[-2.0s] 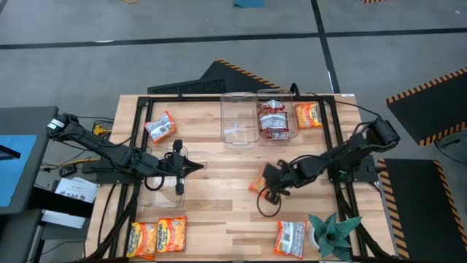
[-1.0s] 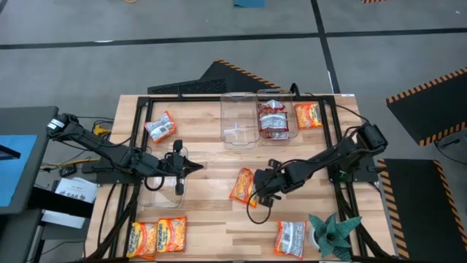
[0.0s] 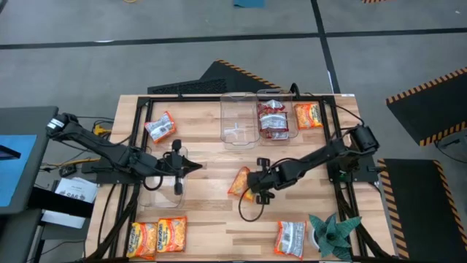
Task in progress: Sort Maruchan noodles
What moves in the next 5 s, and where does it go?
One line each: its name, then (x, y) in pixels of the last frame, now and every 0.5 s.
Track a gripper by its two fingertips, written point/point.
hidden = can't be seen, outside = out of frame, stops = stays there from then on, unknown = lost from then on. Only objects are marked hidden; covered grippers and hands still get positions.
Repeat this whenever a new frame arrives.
orange Maruchan noodle packet: (243, 184) (236, 183) (233, 127) stops
robot's left gripper: (202, 166)/(202, 166) (191, 162)/(191, 162) stops
robot's right gripper: (257, 184)/(257, 182) (246, 179)/(246, 178) (244, 128)/(245, 127) (245, 125)/(251, 117) (296, 112)/(305, 109) (304, 112)/(313, 112) (309, 118)/(314, 118) (307, 116)/(307, 116) (302, 107)/(302, 107) (306, 127)/(306, 127) (294, 129)/(294, 129)

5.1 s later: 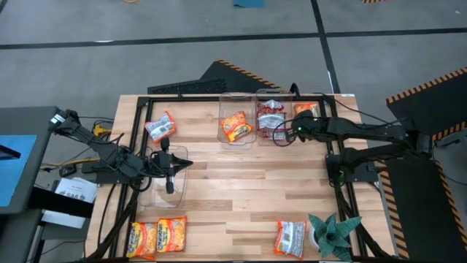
orange Maruchan noodle packet: (308, 115) (308, 115) (308, 115) (308, 117) (309, 136) (304, 148) (296, 152) (287, 157) stops
robot's right gripper: (297, 127)/(297, 127) (307, 120)/(307, 120) (310, 119)/(310, 119) (308, 132)/(308, 132) (306, 141)/(306, 141) (301, 155)/(301, 155) (290, 168)/(290, 168) (274, 185)/(274, 185) (283, 176)/(285, 174) (275, 173)/(283, 164) (279, 170)/(288, 161)

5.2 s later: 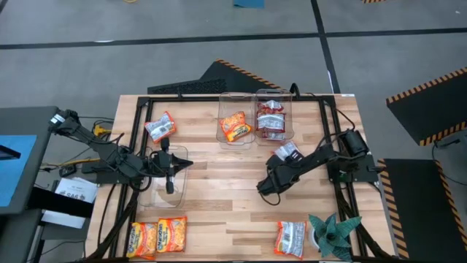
orange Maruchan noodle packet: (288, 156) (282, 169) (235, 147) (230, 130) (233, 131) stops
robot's left gripper: (193, 162)/(193, 162) (193, 162)/(193, 162) (193, 162)/(193, 162) (193, 162)/(193, 162) (193, 162)/(193, 162) (193, 162)/(193, 162) (182, 113)/(183, 114) (163, 113)/(170, 117) (164, 119)/(172, 121) (164, 122)/(171, 124) (167, 120)/(167, 120)
robot's right gripper: (282, 167)/(288, 161) (280, 179)/(280, 179) (238, 156)/(238, 156) (230, 130)/(231, 129) (238, 137)/(244, 128) (261, 141)/(268, 132) (261, 147)/(267, 139) (258, 147)/(264, 139) stops

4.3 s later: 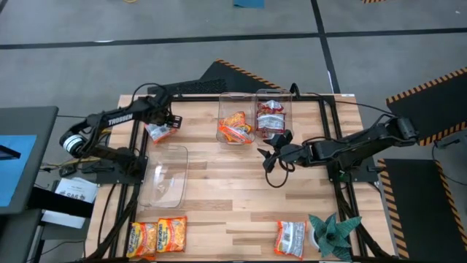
orange Maruchan noodle packet: (161, 128) (161, 127) (162, 127) (162, 126) (160, 125) (157, 124) (166, 121) (195, 112) (223, 106) (241, 105) (246, 109)
robot's left gripper: (164, 120)/(171, 122) (165, 121)/(166, 122) (170, 115)/(170, 115) (164, 116)/(171, 121) (166, 120)/(175, 126) (166, 125)/(166, 125) (179, 113)/(179, 113) (204, 106)/(204, 106) (223, 98)/(223, 98) (246, 96)/(246, 97) (241, 95)/(244, 103)

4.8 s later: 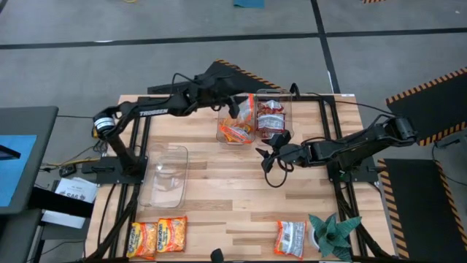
orange Maruchan noodle packet: (290, 239) (290, 239) (290, 239) (290, 239) (290, 238) (290, 237) (258, 229) (193, 181) (177, 180) (167, 179) (168, 176)
robot's left gripper: (245, 91)/(248, 96) (228, 126)/(228, 137) (200, 160)/(198, 173) (193, 161)/(191, 174) (194, 161)/(191, 174) (184, 155)/(181, 169) (180, 154)/(177, 168) stops
robot's right gripper: (255, 149)/(261, 140) (255, 149)/(261, 141) (256, 187)/(258, 176) (278, 226)/(281, 215) (284, 231)/(287, 219) (288, 228)/(289, 222) (256, 218)/(256, 218) (199, 181)/(199, 181) (176, 172)/(176, 172) (167, 176)/(167, 173) (188, 177)/(187, 165)

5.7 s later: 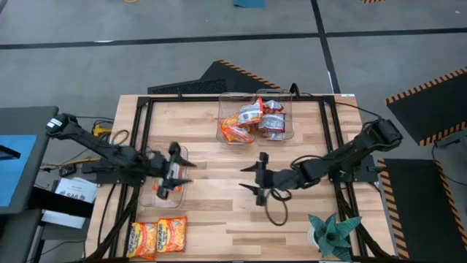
orange Maruchan noodle packet: (171, 235) (171, 235) (171, 235) (185, 233) (211, 221) (217, 216) (217, 216) (217, 216) (219, 215) (224, 205) (222, 183)
robot's left gripper: (195, 166)/(192, 179) (183, 225)/(178, 238) (169, 239)/(169, 240) (175, 234)/(175, 234) (210, 218)/(210, 218) (225, 188)/(225, 188) (221, 202)/(221, 203) (219, 198)/(216, 210) (220, 200)/(217, 214) (219, 198)/(219, 199) (219, 173)/(219, 173)

